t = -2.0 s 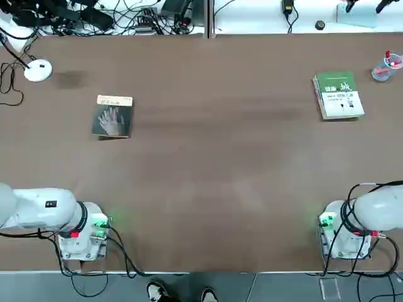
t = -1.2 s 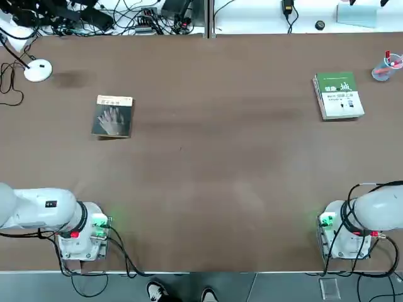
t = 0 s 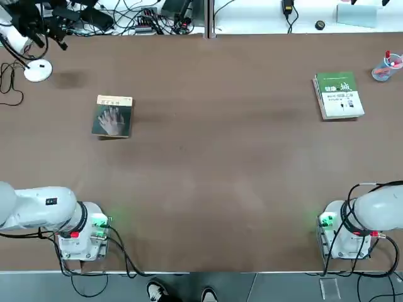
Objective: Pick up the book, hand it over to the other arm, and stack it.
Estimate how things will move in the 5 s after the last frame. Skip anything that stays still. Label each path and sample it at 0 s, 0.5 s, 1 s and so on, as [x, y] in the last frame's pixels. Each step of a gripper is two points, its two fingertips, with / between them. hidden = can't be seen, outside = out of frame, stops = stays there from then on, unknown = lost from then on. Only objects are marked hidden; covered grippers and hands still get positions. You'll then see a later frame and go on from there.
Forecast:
left gripper: [65, 49]/[42, 47] [70, 63]/[50, 61] [75, 77]/[58, 76] [79, 87]/[64, 89] [84, 95]/[71, 99] [89, 103]/[78, 107] [94, 108]/[84, 113] [95, 110]/[86, 115] [97, 111]/[89, 116] [99, 112]/[91, 117] [101, 112]/[93, 118]
right gripper: [353, 4]/[383, 6] [353, 5]/[383, 6] [353, 6]/[383, 7] [352, 7]/[383, 8] [352, 8]/[382, 9] [351, 8]/[382, 9] [351, 9]/[382, 10] [352, 12]/[383, 13] [352, 15]/[383, 16] stops

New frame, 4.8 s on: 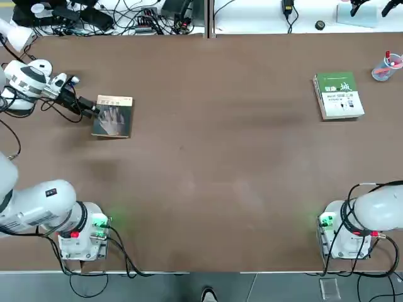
left gripper: [100, 112]/[92, 118] [102, 113]/[94, 118] [103, 113]/[96, 118] [104, 113]/[97, 118] [105, 113]/[98, 118] [105, 114]/[99, 118] stops

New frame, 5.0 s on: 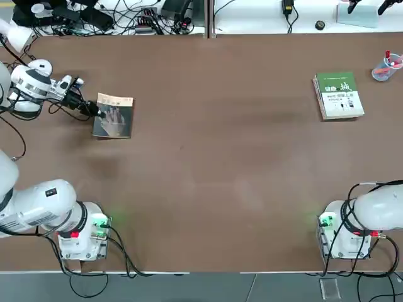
dark book with hand cover: [113, 116] [112, 112] [110, 104] [109, 86] [120, 62] [142, 48] [167, 37] [190, 31] [214, 31] [233, 34] [251, 41]
left gripper: [105, 116]/[102, 118] [103, 110]/[101, 112] [101, 102]/[99, 104] [101, 82]/[98, 84] [111, 56]/[108, 59] [133, 42]/[130, 45] [157, 30]/[155, 34] [179, 25]/[177, 28] [203, 25]/[201, 28] [221, 28]/[219, 31] [240, 35]/[239, 38]
right gripper: [349, 13]/[380, 14] [349, 13]/[380, 14] [349, 13]/[380, 14] [349, 13]/[380, 14] [349, 13]/[379, 14] [346, 12]/[375, 14] [342, 11]/[370, 14] [334, 7]/[359, 15] [325, 10]/[344, 25] [318, 23]/[328, 41] [313, 28]/[313, 49]

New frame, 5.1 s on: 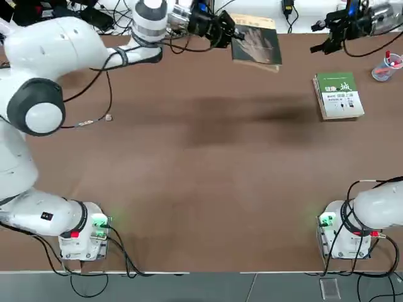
dark book with hand cover: [255, 42] [268, 49] [276, 53] [286, 55] [288, 56] [288, 57] [288, 56] [288, 56] [287, 56] [287, 56] [291, 55]
left gripper: [244, 36]/[242, 40] [258, 44]/[256, 47] [266, 48]/[264, 51] [275, 50]/[273, 53] [276, 51]/[274, 54] [277, 52]/[275, 55] stops
right gripper: [312, 29]/[310, 50] [309, 40]/[305, 60] [317, 49]/[309, 69] [315, 55]/[309, 75] [315, 56]/[309, 78] [314, 58]/[308, 81] [307, 57]/[302, 82] [301, 56]/[297, 83] [296, 58]/[295, 77] [293, 61]/[294, 69] [297, 62]/[297, 66]

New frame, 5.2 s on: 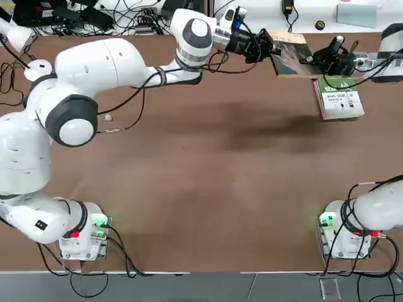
dark book with hand cover: [294, 55] [321, 53] [336, 53] [343, 58] [349, 67] [353, 72] [356, 78] [358, 82] stops
left gripper: [281, 52]/[278, 57] [281, 44]/[274, 55] [278, 37]/[266, 54] [256, 39]/[240, 53] [211, 44]/[193, 51] [166, 44]/[146, 47] [128, 45]/[107, 44] [106, 46]/[84, 45] [95, 50]/[70, 47] [82, 50]/[55, 47] [81, 50]/[54, 47]
right gripper: [300, 61]/[300, 65] [330, 55]/[331, 59] [343, 55]/[344, 58] [350, 61]/[351, 64] [357, 71]/[358, 74] [361, 75]/[363, 79] [365, 81]/[366, 84] [366, 86]/[367, 89] [364, 89]/[365, 92] stops

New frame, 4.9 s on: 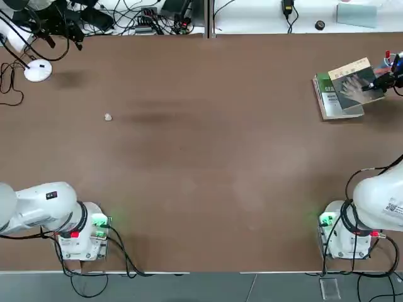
dark book with hand cover: [356, 84] [354, 85] [352, 85] [350, 84] [349, 85] [348, 86] [346, 86] stops
left gripper: [81, 50]/[54, 47] [82, 50]/[56, 48] [81, 50]/[55, 48] [80, 49]/[53, 47] [75, 47]/[47, 45] [69, 45]/[41, 43] [65, 43]/[37, 42] [65, 43]/[37, 42] [65, 41]/[36, 38] [65, 36]/[36, 34] [65, 36]/[36, 33]
right gripper: [362, 89]/[363, 91] [359, 90]/[361, 93] [358, 90]/[359, 93] [356, 89]/[357, 93] [355, 90]/[356, 93] [353, 91]/[354, 93] [351, 92]/[353, 94] stops

